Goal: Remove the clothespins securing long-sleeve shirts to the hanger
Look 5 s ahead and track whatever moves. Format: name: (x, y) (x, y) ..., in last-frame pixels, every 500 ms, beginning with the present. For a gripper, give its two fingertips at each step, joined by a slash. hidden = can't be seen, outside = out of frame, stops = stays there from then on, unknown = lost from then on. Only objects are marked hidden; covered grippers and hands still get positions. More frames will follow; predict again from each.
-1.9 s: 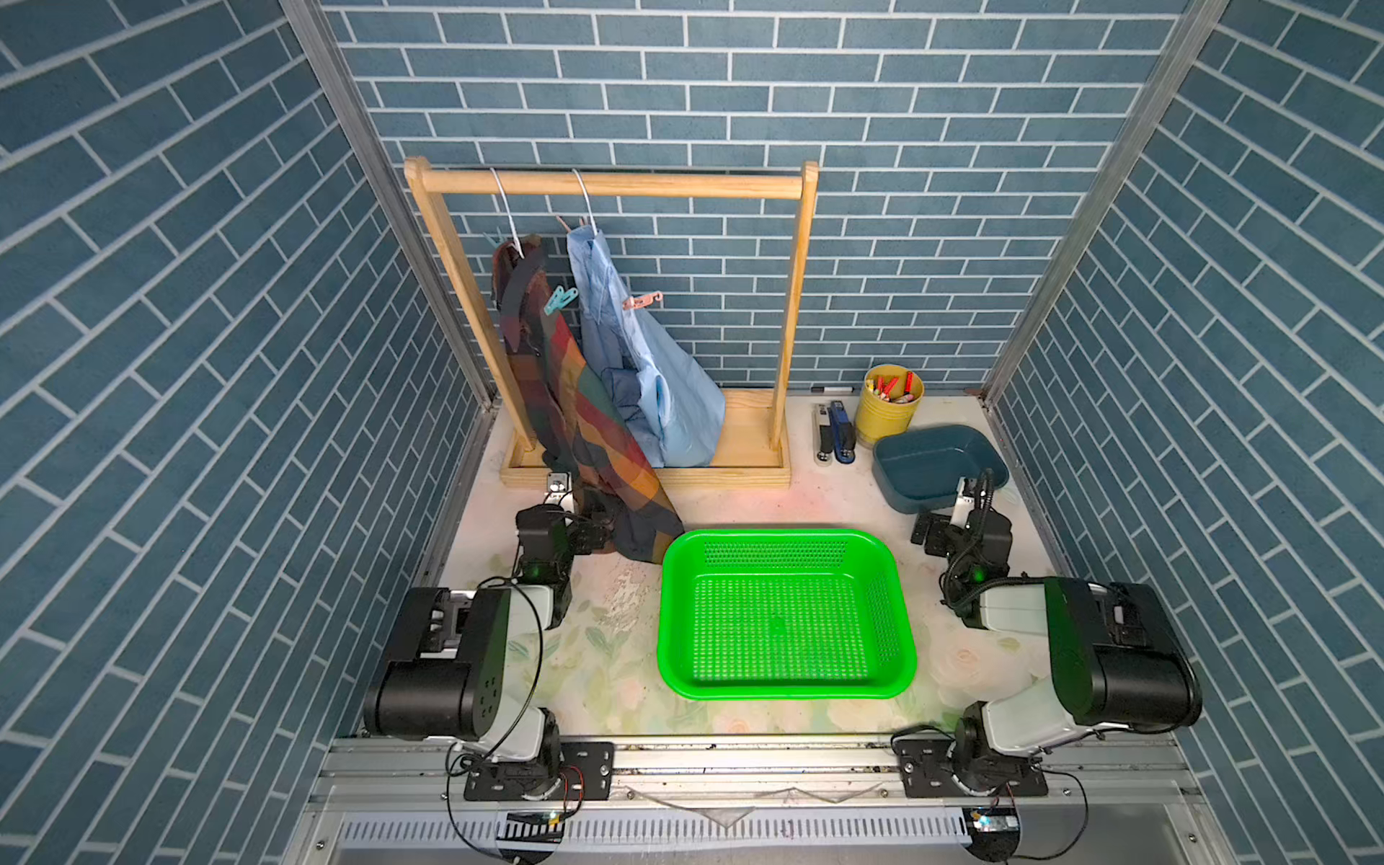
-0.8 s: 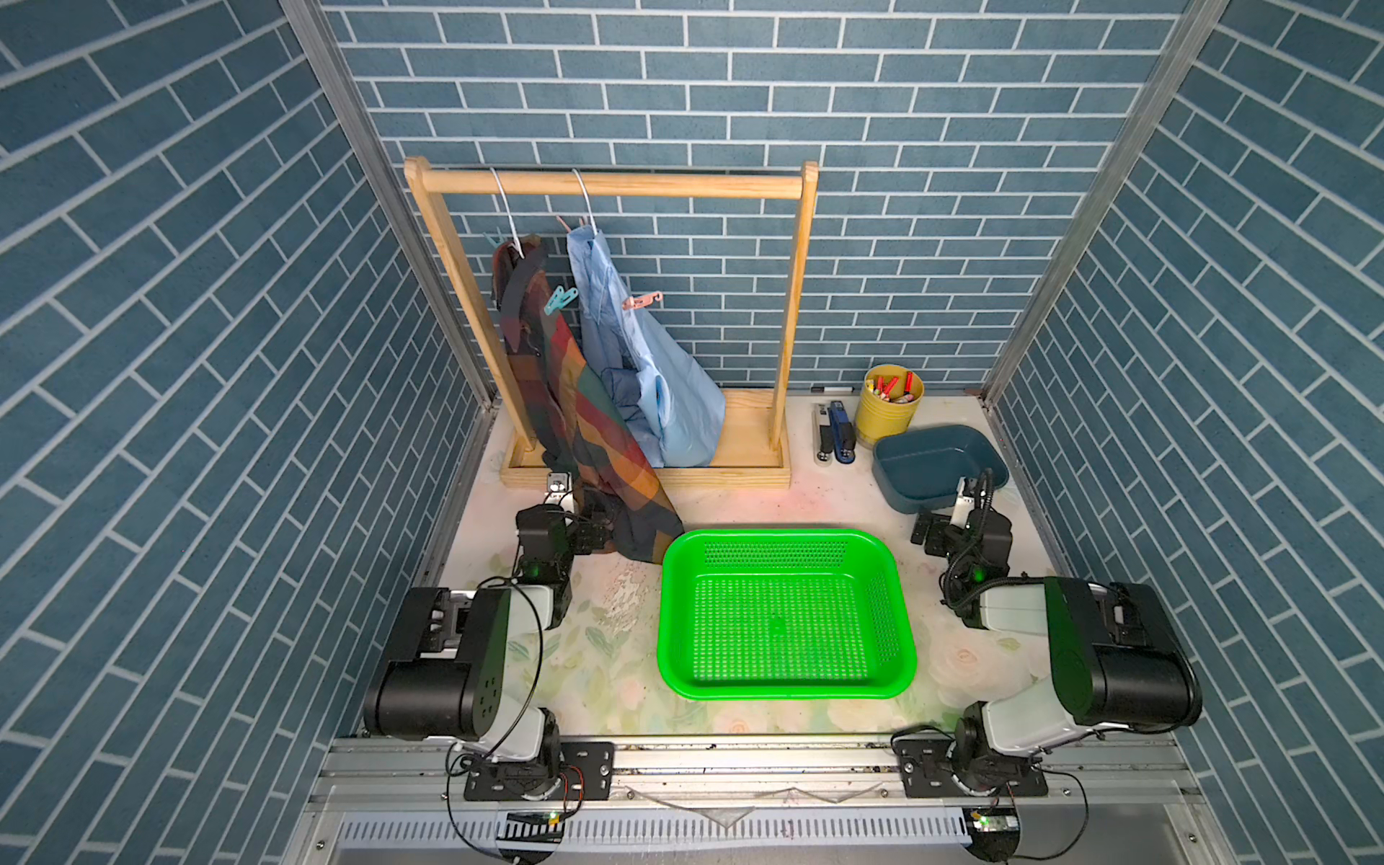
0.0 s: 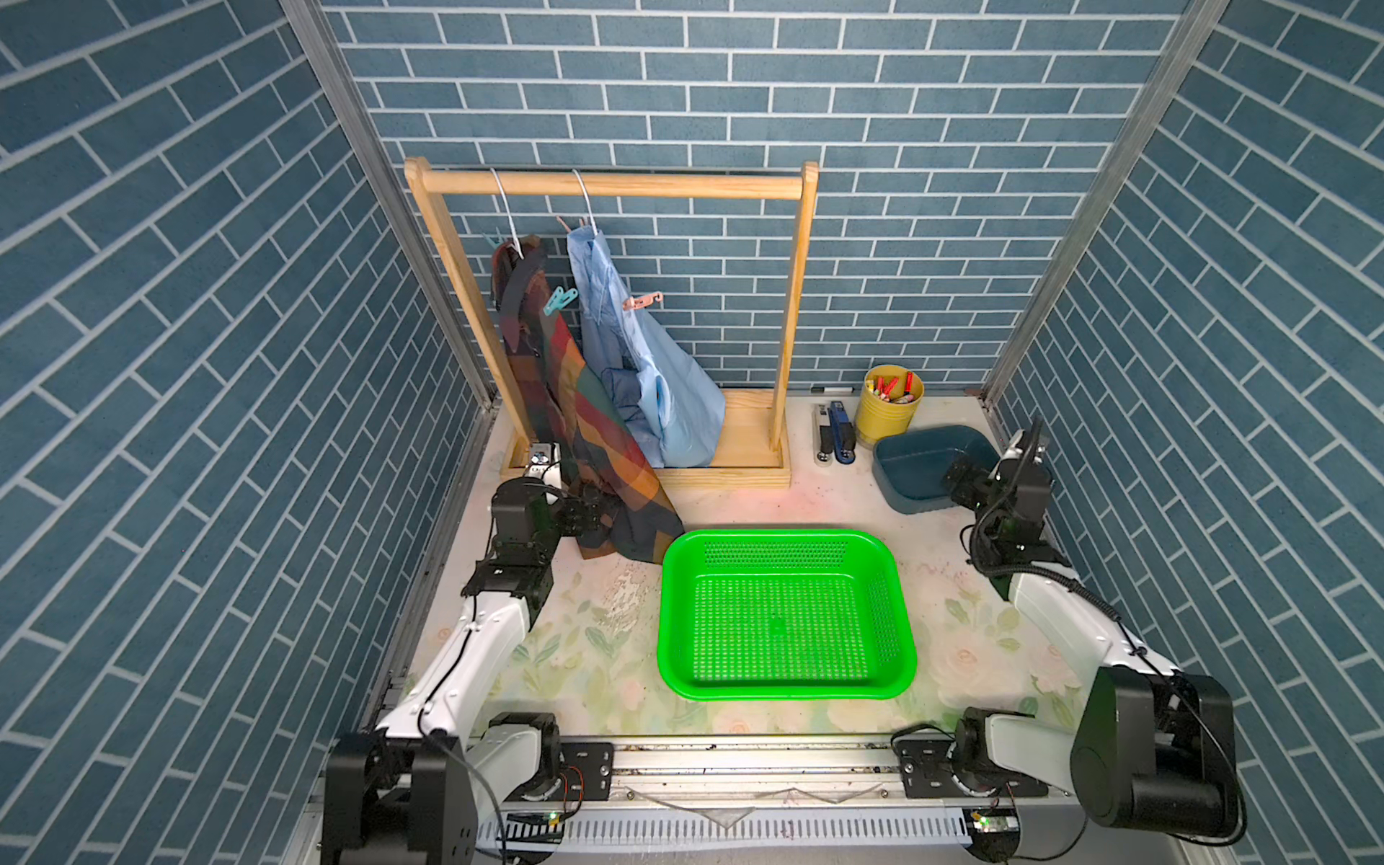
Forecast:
plaid long-sleeve shirt: (584, 411) (584, 411) (584, 411) (584, 411) (584, 411) (584, 411) (582, 413) (576, 420) (558, 412) (604, 411) (663, 367)
white wire hanger: (526, 264) (526, 264) (526, 264) (526, 264) (526, 264) (526, 264) (519, 264) (500, 264) (466, 234) (594, 218) (651, 167)
teal clothespin: (560, 298) (560, 298) hidden hidden hidden hidden hidden hidden (484, 259) (595, 263) (580, 246)
light blue long-sleeve shirt: (644, 363) (644, 363) (644, 363) (644, 363) (644, 363) (644, 363) (644, 363) (639, 367) (638, 368) (662, 368) (706, 359)
white wire hanger: (599, 255) (599, 255) (599, 255) (599, 255) (599, 255) (599, 255) (599, 255) (593, 259) (592, 259) (645, 259) hidden
pink clothespin: (642, 301) (642, 301) (642, 301) (642, 301) (642, 301) (642, 301) (642, 301) (642, 302) (638, 305) (690, 311) (762, 301)
robot's left gripper: (533, 484)/(591, 485) (514, 513)/(578, 501) (516, 414)/(582, 388) (540, 377)/(596, 351) (535, 377)/(583, 357) (552, 369)/(580, 358) (552, 358)/(554, 358) (526, 348)/(529, 347) (494, 337)/(497, 336) (592, 333)/(595, 333) (600, 329)/(603, 331)
robot's right gripper: (959, 454)/(1012, 479) (909, 439)/(961, 459) (882, 486)/(935, 500) (882, 499)/(934, 511) (857, 516)/(901, 519) (860, 526)/(902, 527) (858, 527)/(900, 527) (852, 525)/(893, 527) (849, 521)/(888, 524) (843, 492)/(884, 497) (824, 461)/(869, 466)

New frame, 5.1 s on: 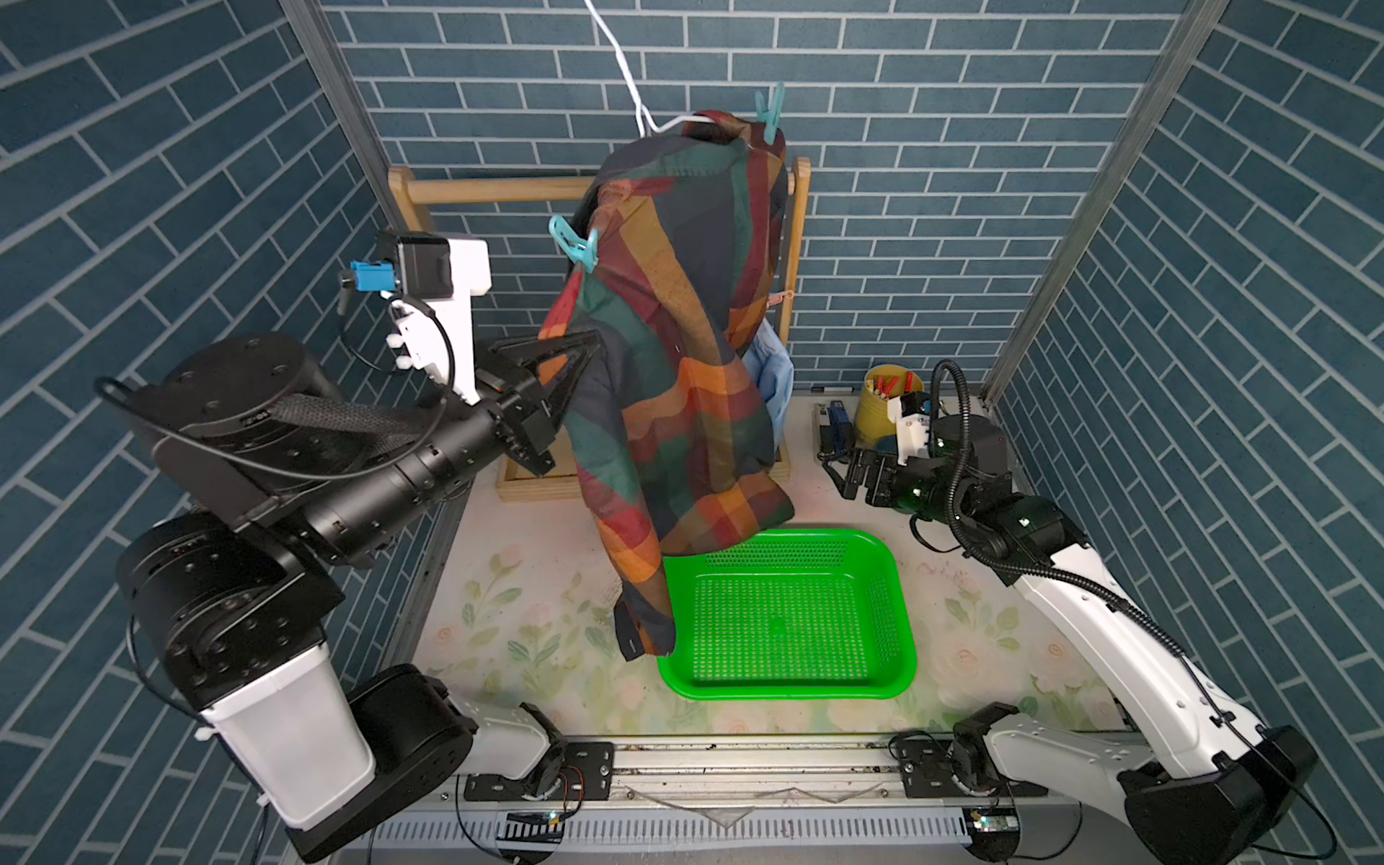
plaid long-sleeve shirt: (675, 357) (797, 388) (882, 438) (819, 503) (798, 502) (796, 487) (791, 471) (759, 458) (768, 459) (780, 471) (784, 471)
white wire hanger: (660, 156) (819, 187) (930, 249) (846, 347) (805, 345) (805, 326) (805, 308) (774, 294) (790, 300) (785, 301) (777, 301)
teal clothespin: (573, 242) (719, 261) (826, 310) (759, 398) (714, 408) (706, 398) (707, 385) (667, 389) (671, 396) (654, 402) (643, 406)
teal clothespin: (770, 112) (952, 174) (1065, 261) (947, 345) (920, 331) (934, 307) (940, 279) (922, 250) (952, 261) (965, 262) (968, 261)
robot's left gripper: (604, 335)/(607, 336) (753, 354)/(755, 355) (805, 392)/(807, 394) (724, 468)/(726, 470) (697, 472)/(699, 474) (690, 462)/(692, 465) (699, 446)/(701, 449) (670, 447)/(672, 450) (676, 456)/(678, 458) (661, 464)/(663, 467) (666, 465)/(667, 468)
robot's right gripper: (825, 461)/(871, 466) (880, 461)/(939, 475) (925, 501)/(989, 520) (944, 520)/(1007, 544) (990, 479)/(1055, 517) (936, 470)/(987, 502) (869, 450)/(917, 472) (806, 431)/(850, 444) (810, 464)/(855, 470) (919, 477)/(975, 495) (1004, 460)/(1082, 494)

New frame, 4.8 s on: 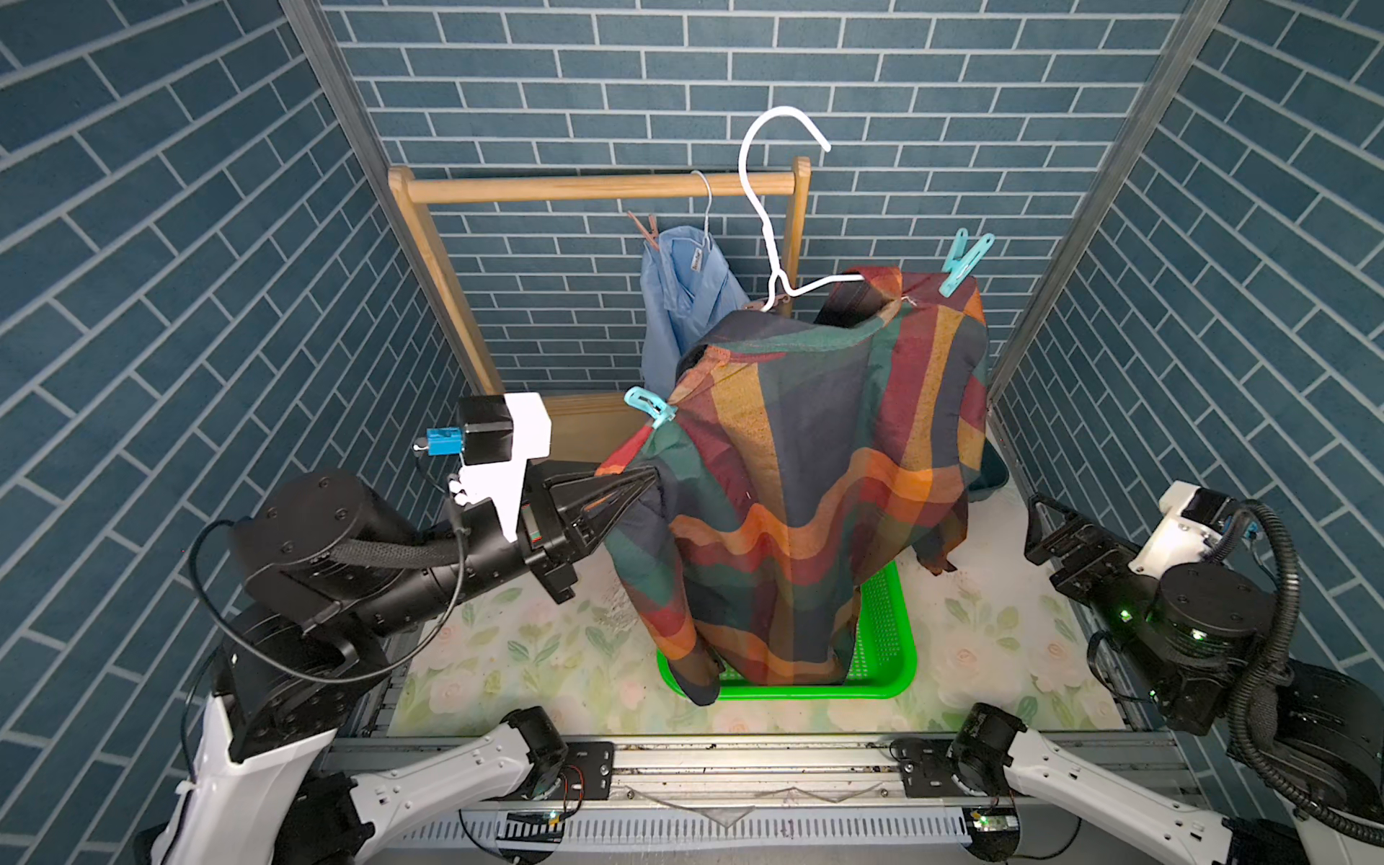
plaid long-sleeve shirt: (789, 471) (778, 471) (782, 473) (781, 487) (788, 519) (819, 534) (853, 538) (850, 543) (813, 572) (791, 589) (777, 587)
white wire hanger: (781, 301) (772, 301) (785, 301) (789, 318) (813, 370) (867, 390) (912, 394) (892, 410) (831, 471) (781, 512) (753, 517)
teal clothespin: (649, 404) (636, 409) (654, 402) (668, 410) (711, 441) (778, 445) (830, 439) (810, 459) (760, 520) (722, 559) (689, 574)
teal clothespin: (965, 262) (971, 259) (966, 263) (949, 290) (940, 347) (982, 375) (1026, 384) (1010, 392) (930, 449) (861, 485) (839, 478)
robot's left gripper: (660, 464)/(662, 467) (649, 469)/(651, 473) (656, 463)/(658, 467) (633, 464)/(635, 467) (694, 493)/(696, 495) (748, 511)/(750, 513) (823, 483)/(825, 485) (789, 497)/(790, 499) (738, 550)/(739, 552) (692, 582)/(694, 584) (658, 604)/(659, 606)
robot's right gripper: (1030, 494)/(1090, 528) (988, 421)/(1061, 457) (857, 432)/(907, 450) (811, 473)/(856, 487) (845, 509)/(897, 526) (895, 543)/(949, 568) (931, 551)/(987, 580) (917, 538)/(973, 562) (892, 499)/(951, 510) (934, 497)/(999, 520) (902, 517)/(952, 550)

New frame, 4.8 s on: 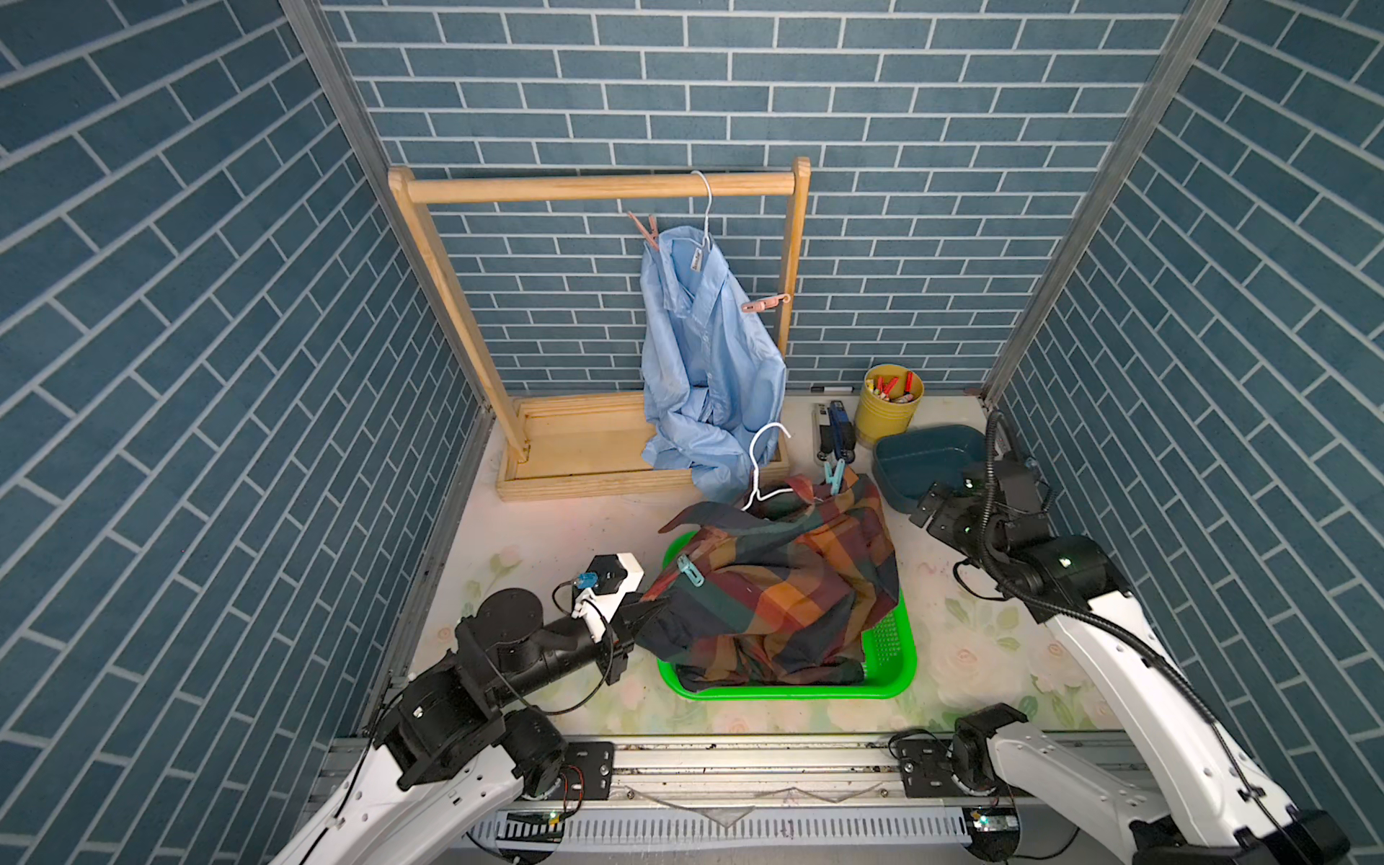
white wire hanger: (752, 515) (755, 519) (766, 529) (798, 556) (787, 575) (778, 573) (776, 568) (776, 572) (776, 582) stops
teal clothespin: (690, 571) (687, 579) (696, 587) (733, 596) (716, 618) hidden (701, 618) (700, 623) (699, 631) hidden hidden
teal clothespin: (835, 474) (844, 484) (858, 504) (884, 553) (879, 566) (873, 563) stops
robot's left gripper: (670, 597)/(671, 600) (654, 609)/(655, 611) (678, 613)/(679, 615) (709, 621)/(710, 624) (681, 598)/(710, 650) (712, 559)/(740, 615) (747, 559)/(765, 596) (763, 588)/(765, 590) (755, 585)/(757, 588) stops
robot's right gripper: (924, 498)/(980, 530) (890, 522)/(937, 552) (887, 528)/(939, 555) (883, 519)/(934, 535) (835, 509)/(881, 521) (834, 512)/(880, 522) (871, 547)/(921, 559) (893, 561)/(945, 592) (872, 549)/(901, 585) (871, 578)/(886, 613) (880, 550)/(888, 580)

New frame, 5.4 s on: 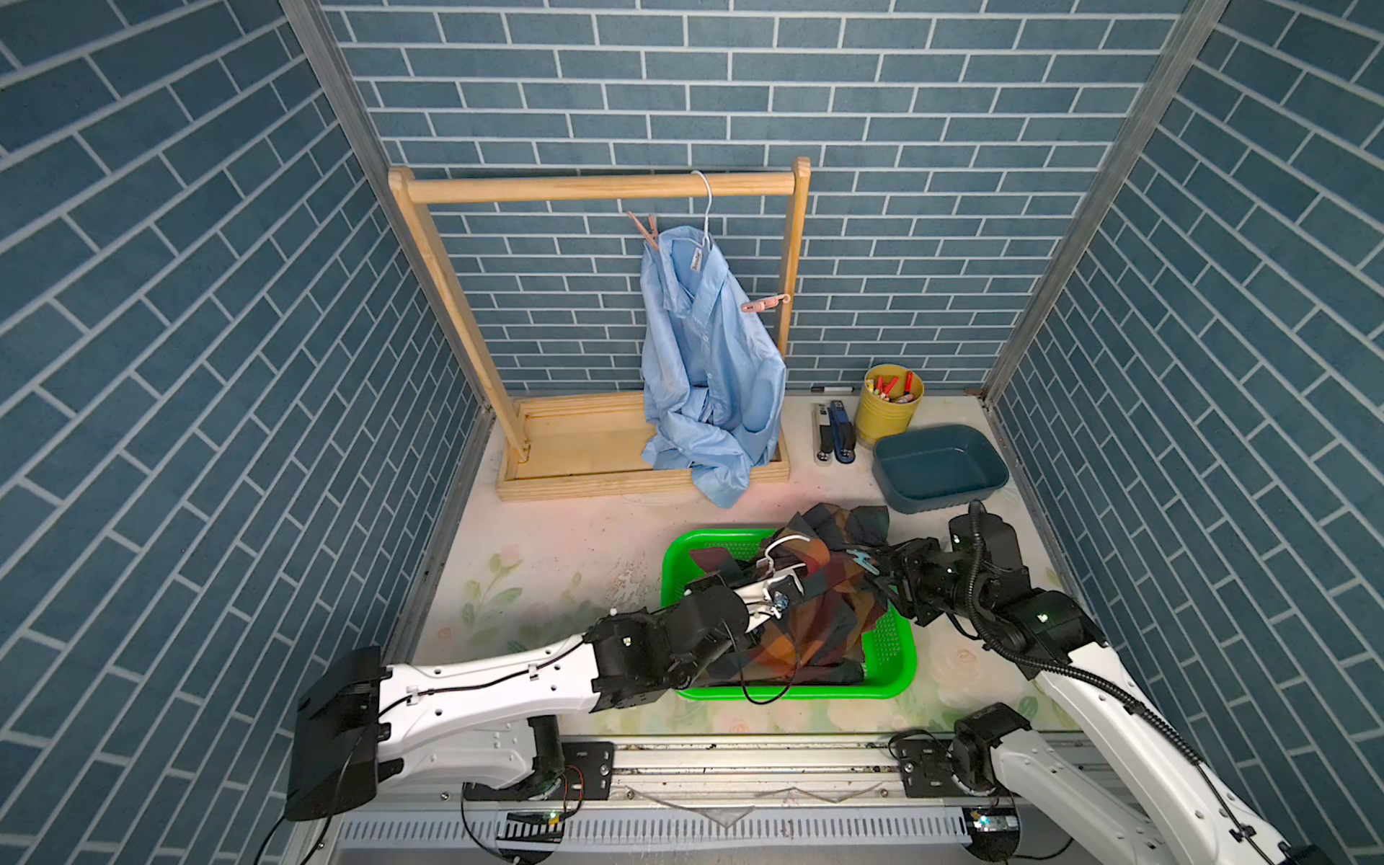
teal clothespin: (865, 562) (865, 562) (865, 562) (865, 562) (865, 562) (865, 564) (865, 566) (871, 571) (889, 533) (912, 475) (927, 459)
robot's right gripper: (871, 551)/(878, 579) (871, 554)/(876, 578) (873, 556)/(878, 578) (878, 555)/(881, 573) (879, 556)/(882, 569) (881, 559)/(883, 566) (882, 561)/(883, 565) (892, 567)/(893, 571) (913, 539)/(914, 542) (929, 468)/(929, 471) (945, 454)/(945, 457)

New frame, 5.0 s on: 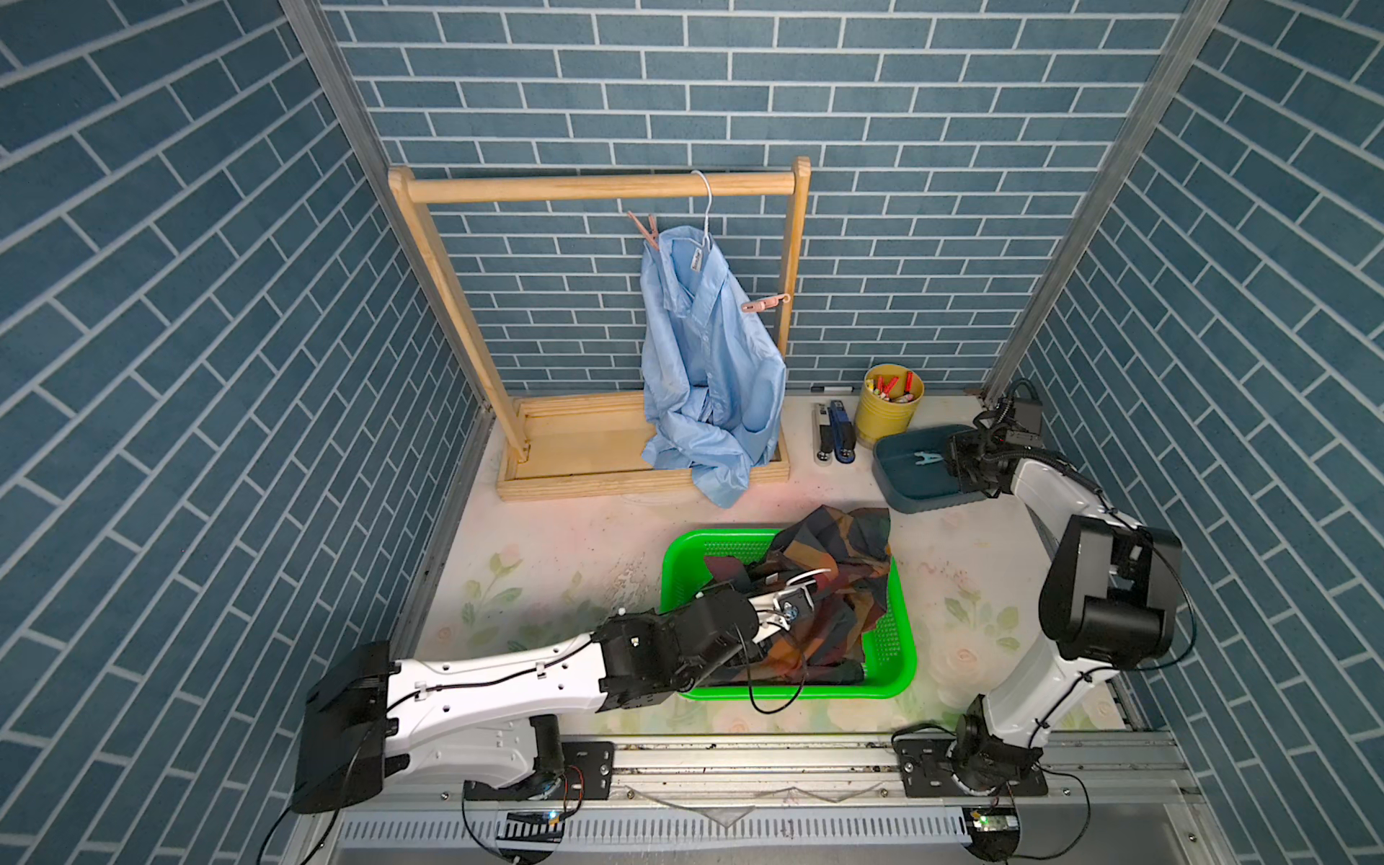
white wire hanger: (787, 599) (787, 602) (792, 599) (802, 588) (803, 577) (798, 570) (794, 561) (805, 547) stops
teal clothespin: hidden hidden hidden (720, 625) (718, 612) (713, 603) (707, 595) hidden hidden (722, 538) (722, 538)
robot's left gripper: (767, 594)/(768, 598) (770, 599)/(771, 603) (771, 599)/(772, 603) (785, 595)/(786, 599) (784, 580)/(785, 584) (775, 572)/(776, 576) (772, 566)/(774, 570) (762, 527)/(777, 572) (707, 516)/(722, 566) (703, 533)/(711, 574) (713, 530)/(720, 565)
robot's right gripper: (945, 454)/(945, 457) (942, 448)/(948, 470) (946, 438)/(957, 466) (881, 507)/(911, 518) (840, 554)/(874, 542) (818, 581)/(847, 560) (825, 584)/(827, 580) (839, 578)/(842, 576) stops

